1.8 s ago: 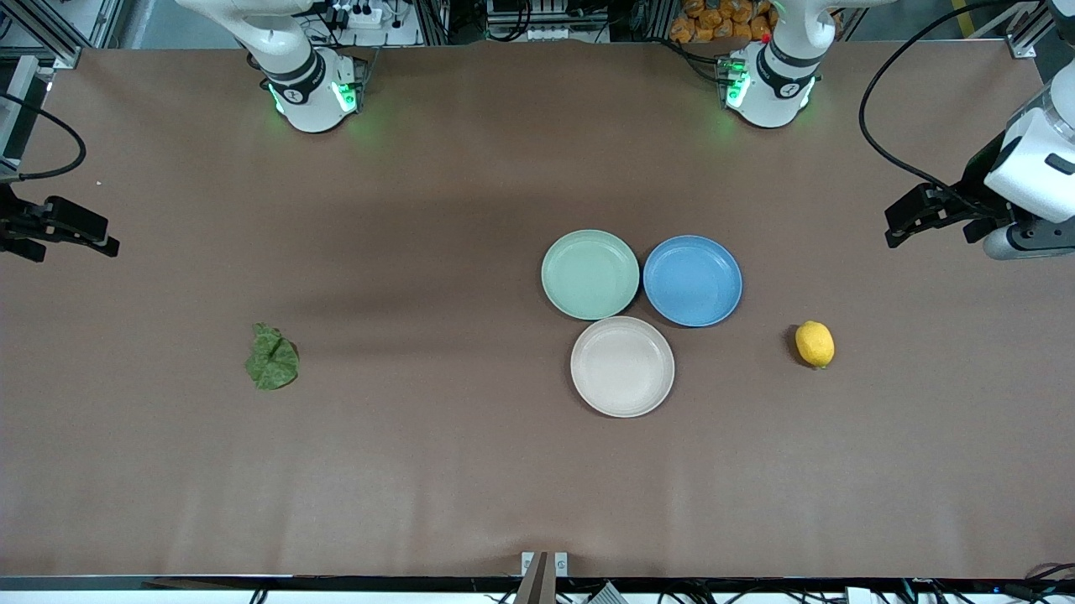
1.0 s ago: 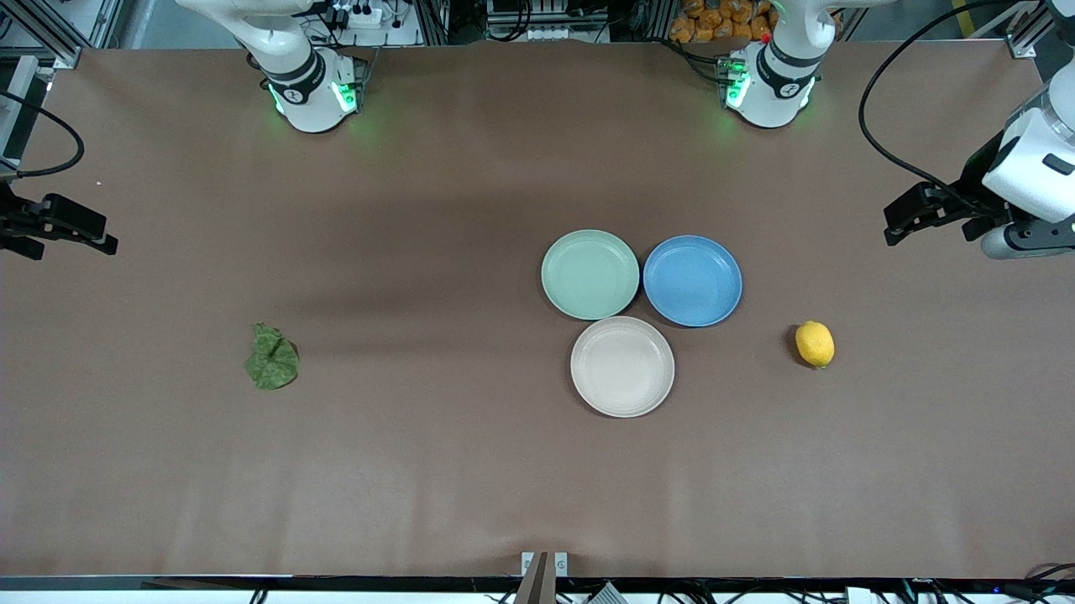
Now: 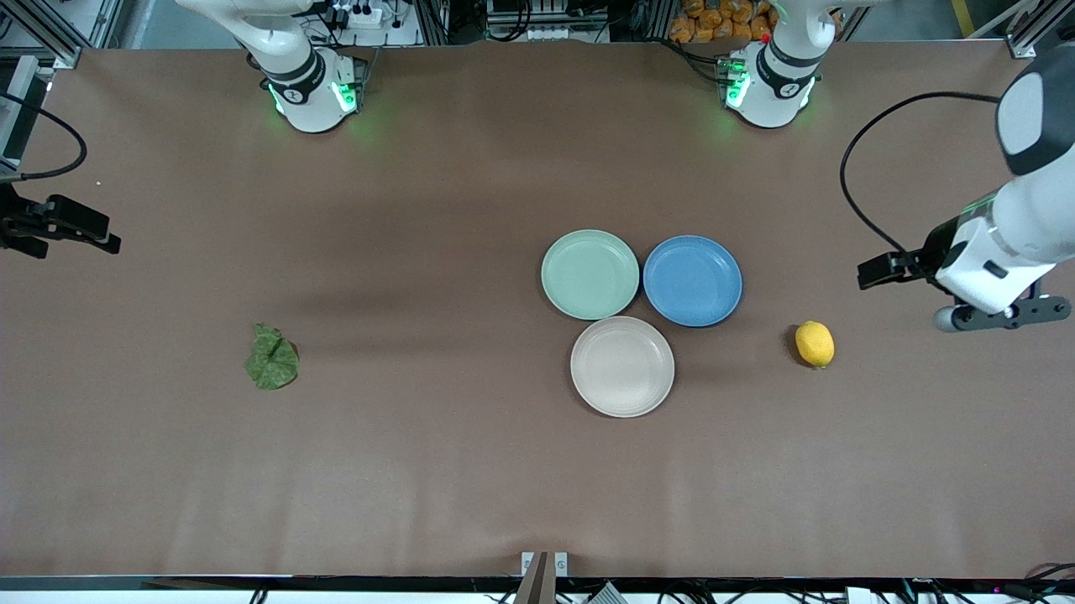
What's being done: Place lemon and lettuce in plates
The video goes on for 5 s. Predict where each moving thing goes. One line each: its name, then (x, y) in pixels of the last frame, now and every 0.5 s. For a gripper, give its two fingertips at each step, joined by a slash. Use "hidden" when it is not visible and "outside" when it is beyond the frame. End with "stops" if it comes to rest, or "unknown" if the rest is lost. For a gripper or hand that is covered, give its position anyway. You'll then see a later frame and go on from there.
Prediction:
yellow lemon: (815, 344) (815, 344) (815, 344) (815, 344) (815, 344) (815, 344) (815, 344) (815, 345) (805, 361) (777, 375) (721, 372)
robot's left gripper: (864, 283)/(924, 276) (849, 301)/(905, 293) (841, 321)/(894, 311) (826, 340)/(874, 329) (807, 348)/(850, 335) (796, 348)/(839, 336) (791, 345)/(834, 335) (798, 345)/(828, 339) (800, 363)/(831, 356) (764, 379)/(795, 370) (708, 376)/(739, 366)
robot's right gripper: (49, 251)/(116, 247) (87, 277)/(148, 274) (116, 292)/(172, 289) (135, 305)/(189, 302) (158, 315)/(209, 313) (179, 331)/(227, 330) (203, 345)/(248, 344) (218, 355)/(262, 354) (233, 359)/(274, 358) (247, 363)/(274, 362) (263, 364)/(264, 364)

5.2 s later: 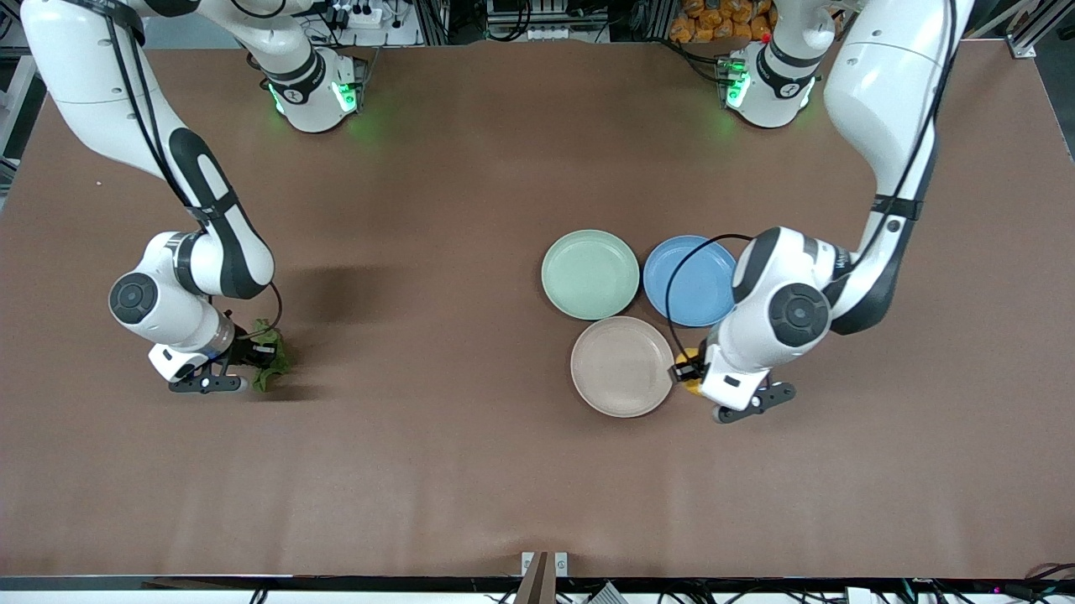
yellow lemon: (694, 371) (670, 371) (646, 372) (623, 372) stops
green lettuce leaf: (267, 356) (256, 355) (244, 353) (235, 352) (279, 346) (323, 340) (408, 319) (496, 297) (574, 278) (597, 254) (591, 256)
robot's left gripper: (680, 376)/(710, 364) (633, 375)/(663, 365) (611, 368)/(640, 359) (603, 370)/(646, 357) (632, 391)/(674, 374) (678, 382)/(717, 360) (730, 344)/(772, 323) (783, 309)/(828, 291) (791, 289)/(838, 273) (815, 293)/(870, 285) (852, 276)/(914, 268)
robot's right gripper: (263, 364)/(264, 364) (257, 368)/(258, 368) (244, 365)/(245, 365) (227, 360)/(228, 360) (254, 356)/(256, 357) (312, 348)/(313, 349) (399, 323)/(401, 323) (495, 305)/(496, 305) (571, 287)/(572, 287) (595, 262)/(596, 262) (589, 260)/(596, 262)

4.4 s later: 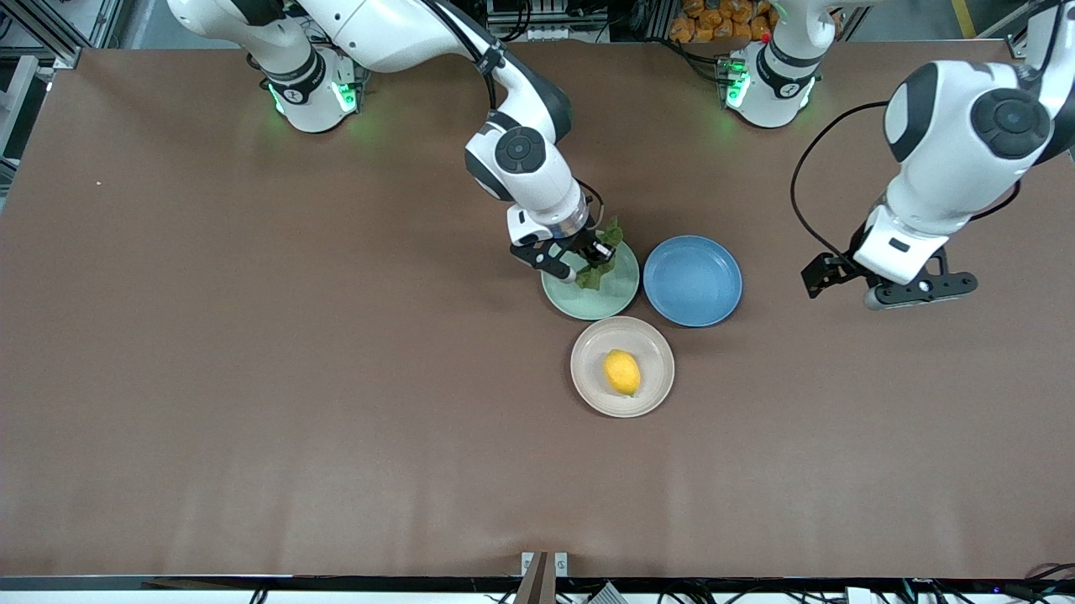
robot's left gripper: (812, 293)/(866, 285) (849, 279)/(910, 270) (869, 251)/(934, 243) (867, 240)/(935, 236) (864, 240)/(932, 236) (867, 238)/(936, 236) stops
robot's right gripper: (595, 262)/(596, 263) (591, 260)/(595, 261) (570, 259)/(603, 272) (504, 271)/(551, 290) (366, 278)/(421, 297) (203, 255)/(266, 267) (98, 251)/(168, 254) (77, 250)/(147, 247) (48, 247)/(119, 247) (56, 259)/(127, 258) (82, 263)/(147, 261)

